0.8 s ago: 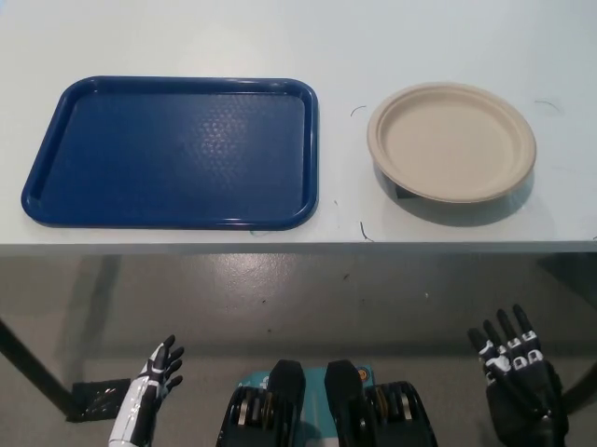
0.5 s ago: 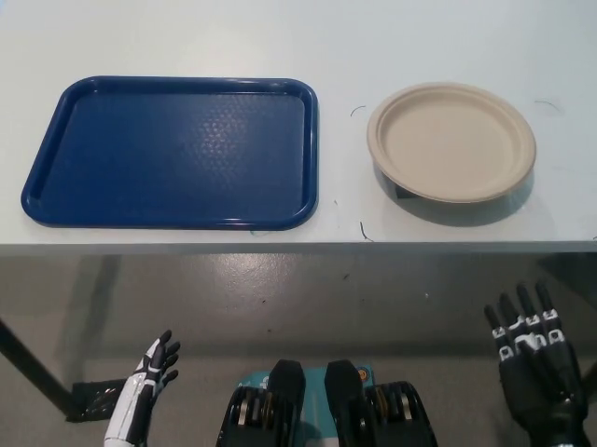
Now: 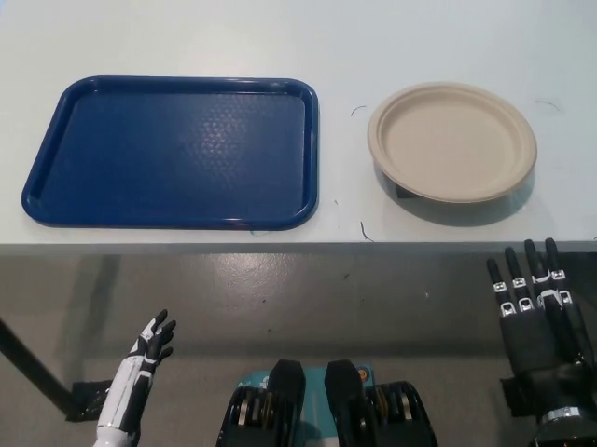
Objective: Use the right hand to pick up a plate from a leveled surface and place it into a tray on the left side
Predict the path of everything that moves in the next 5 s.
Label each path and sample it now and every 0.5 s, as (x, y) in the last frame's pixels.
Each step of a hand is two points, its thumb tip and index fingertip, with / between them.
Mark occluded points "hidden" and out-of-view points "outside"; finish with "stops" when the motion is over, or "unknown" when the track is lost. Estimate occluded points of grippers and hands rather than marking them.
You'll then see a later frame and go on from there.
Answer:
left hand: (157, 336)/(165, 312) (164, 332)/(167, 303) (174, 336)/(168, 303) (178, 336)/(168, 304) (180, 337)/(169, 303) (181, 337)/(169, 303) (181, 338)/(169, 304) stops
right hand: (538, 263)/(549, 240) (531, 260)/(538, 250) (522, 240)/(530, 236) (514, 235)/(521, 236) (518, 226)/(525, 230) (530, 218)/(534, 223) (529, 209)/(531, 214) (521, 197)/(521, 201) (491, 186)/(489, 199) (463, 157)/(468, 179) (455, 148)/(461, 172)

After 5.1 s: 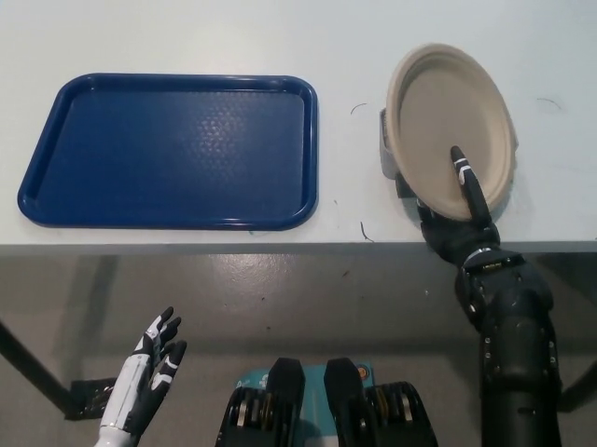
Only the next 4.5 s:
beige paper plate: (451, 132) (458, 135) (457, 99) (316, 66) (211, 74) (153, 113) (140, 141) stops
left hand: (182, 343)/(171, 308) (184, 342)/(173, 308) (183, 341)/(174, 306) (186, 339)/(178, 305) (194, 341)/(186, 306) (203, 344)/(197, 310) (211, 345)/(204, 310) (215, 349)/(205, 314) (218, 353)/(206, 320) (220, 356)/(207, 324)
right hand: (454, 148)/(460, 171) (471, 154)/(475, 176) (482, 120)/(487, 144) (350, 76)/(366, 96) (247, 81)/(266, 91) (172, 84)/(209, 89) (157, 67)/(216, 56) (248, 94)/(300, 77) (368, 166)/(420, 139) (467, 300)/(531, 253)

